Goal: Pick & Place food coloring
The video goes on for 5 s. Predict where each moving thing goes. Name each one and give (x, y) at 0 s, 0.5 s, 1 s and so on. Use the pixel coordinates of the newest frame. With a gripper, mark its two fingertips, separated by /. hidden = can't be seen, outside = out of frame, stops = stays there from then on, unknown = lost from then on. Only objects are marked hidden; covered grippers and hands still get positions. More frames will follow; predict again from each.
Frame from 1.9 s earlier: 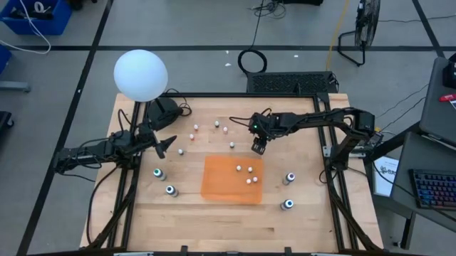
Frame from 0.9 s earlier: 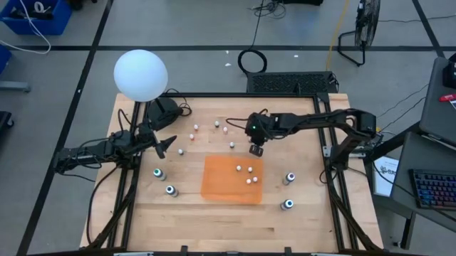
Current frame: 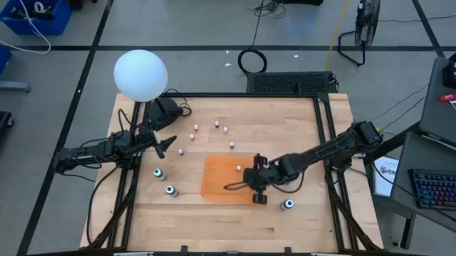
robot's left gripper: (171, 123)/(178, 136) (171, 123)/(178, 136) (171, 123)/(178, 136) (171, 123)/(178, 136) (171, 123)/(178, 136) (171, 123)/(178, 136) (171, 123)/(178, 136) (170, 120)/(176, 132) (169, 119)/(175, 129) (168, 118)/(174, 124) (173, 137)/(183, 146)
robot's right gripper: (248, 185)/(248, 183) (252, 193)/(251, 192) (250, 196)/(250, 191) (251, 193)/(251, 187) (267, 168)/(267, 163) (279, 144)/(279, 140) (284, 136)/(285, 133) stops

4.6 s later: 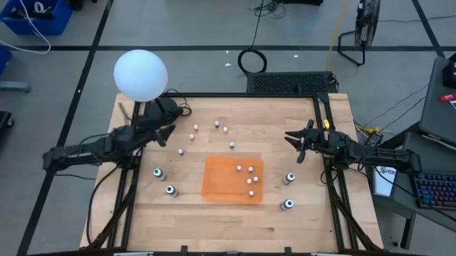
green food coloring bottle: (181, 151) hidden hidden hidden hidden hidden hidden hidden hidden hidden (227, 164)
robot's left gripper: (170, 118)/(177, 125) (174, 139)/(184, 148) (173, 144)/(184, 154) (174, 145)/(185, 155) (177, 147)/(184, 153) (181, 151)/(183, 153) (203, 154)/(204, 156) (229, 160)/(229, 163) (227, 162)/(227, 165) (226, 161)/(226, 167) (228, 138)/(229, 145)

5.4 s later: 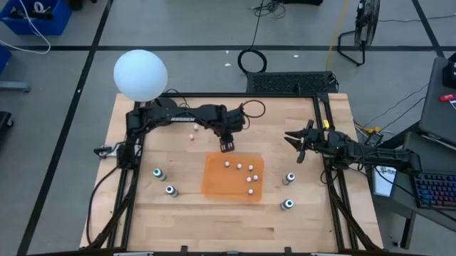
robot's left gripper: (228, 133)/(229, 139) (229, 138)/(230, 144) (230, 138)/(232, 148) (232, 138)/(233, 148) (232, 141)/(233, 149) (232, 140)/(233, 147) (233, 142)/(233, 144) (224, 140)/(224, 142) (213, 158)/(213, 161) stops

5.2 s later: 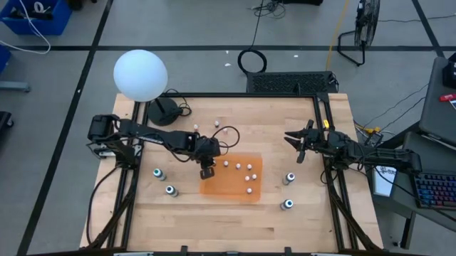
robot's left gripper: (214, 161)/(214, 163) (214, 160)/(215, 164) (208, 143)/(210, 148) (186, 128)/(190, 132) (187, 129)/(193, 135) (188, 130)/(194, 137) (186, 134)/(192, 139) (185, 134)/(191, 140) stops

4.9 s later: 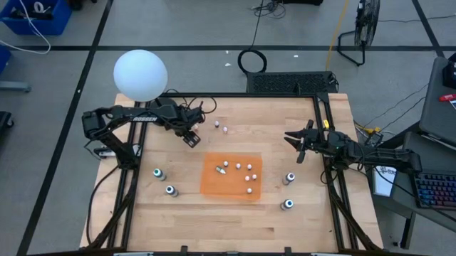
robot's left gripper: (182, 131)/(189, 137) (182, 132)/(188, 138) (183, 132)/(189, 138) (184, 134)/(188, 137) (187, 136)/(189, 137) (204, 146)/(205, 148) (210, 158)/(211, 161) (210, 163)/(211, 165) (210, 159)/(213, 166) (198, 133)/(203, 139) (192, 118)/(197, 123)

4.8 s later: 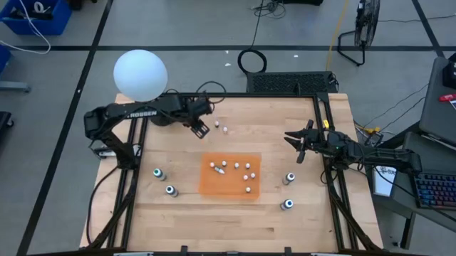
robot's left gripper: (192, 118)/(198, 124) (196, 121)/(201, 126) (193, 124)/(198, 130) (193, 124)/(197, 129) (193, 125)/(198, 130) (194, 126)/(196, 128) (196, 128)/(197, 130) (206, 153)/(207, 156) (210, 166)/(211, 168) (210, 170)/(211, 173) (209, 170)/(212, 177)

